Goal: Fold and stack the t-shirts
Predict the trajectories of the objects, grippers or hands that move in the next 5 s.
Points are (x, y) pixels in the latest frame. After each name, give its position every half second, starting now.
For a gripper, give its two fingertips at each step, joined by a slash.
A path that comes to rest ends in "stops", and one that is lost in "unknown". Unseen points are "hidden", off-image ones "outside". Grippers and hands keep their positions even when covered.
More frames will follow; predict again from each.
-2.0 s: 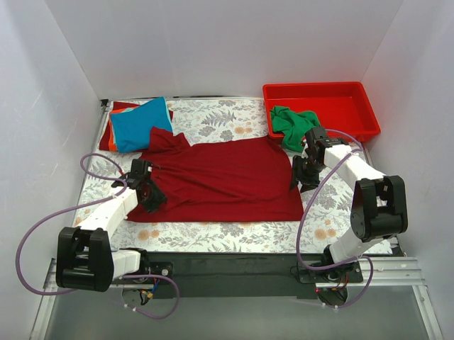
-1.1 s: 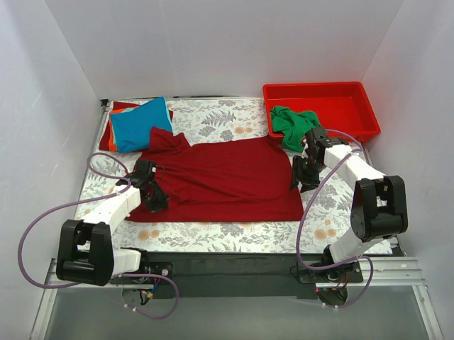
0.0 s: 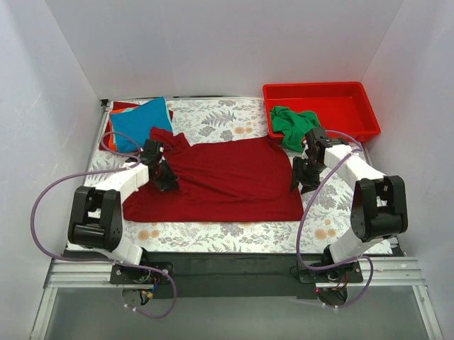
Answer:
dark red t-shirt: (215, 181) (215, 181) (215, 181) (215, 181) (215, 181) (213, 190) (212, 195) stops
robot's left gripper: (181, 186)/(181, 186) (189, 181)/(189, 181) (188, 177)/(192, 168) (184, 181)/(189, 167) (183, 193)/(185, 178) (176, 212)/(176, 196) (171, 214)/(172, 198) (170, 192)/(172, 176) (172, 204)/(176, 189) (170, 168)/(173, 153) (163, 166)/(166, 150)
robot's right gripper: (291, 190)/(301, 192) (291, 190)/(301, 192) (291, 188)/(302, 189) (273, 187)/(283, 187) (271, 199)/(280, 199) (273, 207)/(282, 208) (277, 221)/(287, 222) (276, 199)/(286, 199) (283, 212)/(293, 212) (284, 174)/(295, 174) (290, 159)/(298, 158)

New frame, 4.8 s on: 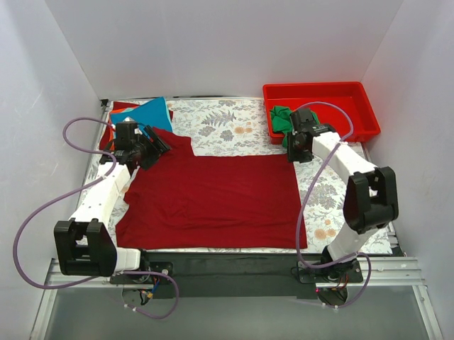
robot's left gripper: (165, 160)/(168, 144) (161, 172)/(164, 156) (159, 175)/(163, 159) (158, 175)/(162, 160) (154, 155)/(159, 143) (154, 141)/(158, 133) (155, 135)/(158, 129) (155, 127)/(158, 122) (157, 129)/(158, 128) (156, 128)/(156, 128) (149, 125)/(149, 125)
robot's right gripper: (291, 160)/(300, 160) (287, 156)/(295, 156) (287, 156)/(294, 156) (289, 154)/(291, 154) (290, 157)/(290, 157) (289, 161)/(289, 161) (289, 162)/(289, 162) (289, 162)/(289, 162) (288, 162)/(288, 162) (288, 164)/(288, 164) (291, 158)/(291, 158)

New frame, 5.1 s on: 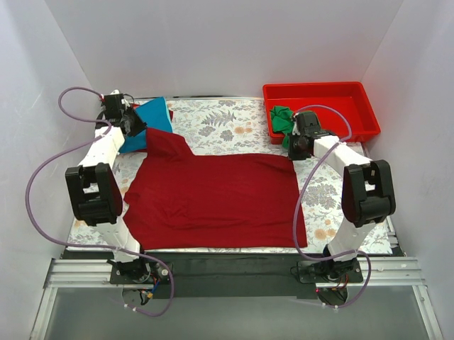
dark red t-shirt: (211, 196) (212, 201) (212, 207) (212, 211) (212, 214) (212, 215) (212, 216) (212, 216) (212, 216) (214, 214) (223, 204)
robot's left gripper: (149, 125)/(149, 125) (145, 143)/(145, 143) (133, 166)/(133, 166) (131, 182)/(131, 182) (129, 194)/(129, 194) (128, 200)/(128, 200) (127, 209)/(128, 201) (136, 198)/(137, 185) (157, 202)/(159, 191) (165, 199)/(167, 188) (186, 181)/(189, 171)
robot's right gripper: (291, 158)/(291, 158) (295, 162)/(295, 162) (298, 170)/(298, 170) (299, 176)/(299, 176) (298, 186)/(298, 186) (300, 196)/(300, 196) (299, 200)/(302, 200) (294, 192)/(301, 192) (278, 188)/(283, 187) (281, 192)/(286, 192) (293, 184)/(298, 185)

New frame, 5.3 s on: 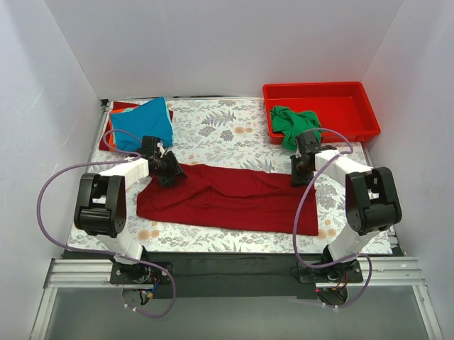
robot's left gripper: (182, 184)/(186, 174) (174, 191)/(179, 181) (174, 186)/(179, 176) (182, 186)/(187, 176) (183, 185)/(185, 182) (185, 183)/(185, 183) (190, 192)/(190, 192) (196, 206)/(196, 206) (198, 207)/(203, 194) (166, 187)/(170, 172) (152, 182)/(155, 168)
robot's right gripper: (293, 184)/(298, 184) (294, 188)/(299, 188) (295, 200)/(300, 201) (293, 196)/(298, 196) (293, 196)/(298, 196) (293, 197)/(298, 197) (293, 197)/(298, 197) (293, 198)/(298, 198) (293, 200)/(298, 200) (305, 183)/(312, 183) (309, 185)/(315, 186)

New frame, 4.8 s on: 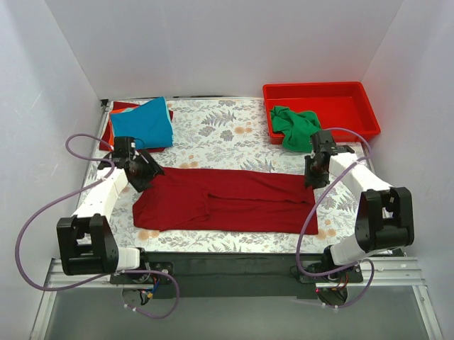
robot's left gripper: (159, 186)/(162, 171) (153, 180)/(155, 166) (154, 179)/(157, 166) (153, 175)/(156, 165) (153, 170)/(155, 161) (155, 169)/(156, 161) (156, 165)/(156, 165) (152, 166)/(152, 166) (148, 169)/(150, 161) (140, 154)/(143, 144) (179, 177)/(183, 167)
robot's right gripper: (307, 186)/(313, 187) (309, 182)/(315, 183) (310, 180)/(315, 181) (310, 178)/(310, 178) (310, 178)/(310, 178) (310, 178)/(310, 178) (309, 176)/(309, 176) (312, 176)/(312, 176) (313, 176)/(313, 176) (313, 175)/(319, 177) (295, 187)/(300, 188)

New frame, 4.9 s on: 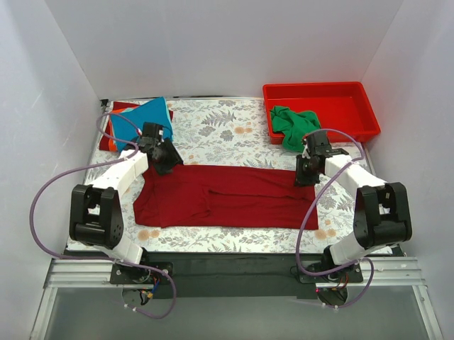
dark red t-shirt: (226, 196) (226, 197) (229, 196) (232, 196) (233, 196) (236, 196) (243, 192) (245, 189) (239, 186) (231, 180) (224, 172)
robot's left gripper: (177, 171)/(181, 161) (181, 199)/(184, 189) (186, 189)/(189, 179) (190, 181)/(194, 172) (188, 183)/(192, 173) (196, 185)/(200, 175) (216, 168)/(221, 159) (217, 154)/(223, 146) (208, 145)/(213, 137) (210, 135)/(215, 127) (210, 127)/(215, 119)
robot's right gripper: (295, 184)/(300, 185) (296, 195)/(300, 195) (297, 202)/(301, 203) (298, 210)/(303, 210) (293, 197)/(297, 197) (290, 207)/(294, 208) (285, 216)/(289, 216) (275, 226)/(279, 226) (256, 233)/(260, 232) (235, 229)/(239, 229) (224, 223)/(229, 222)

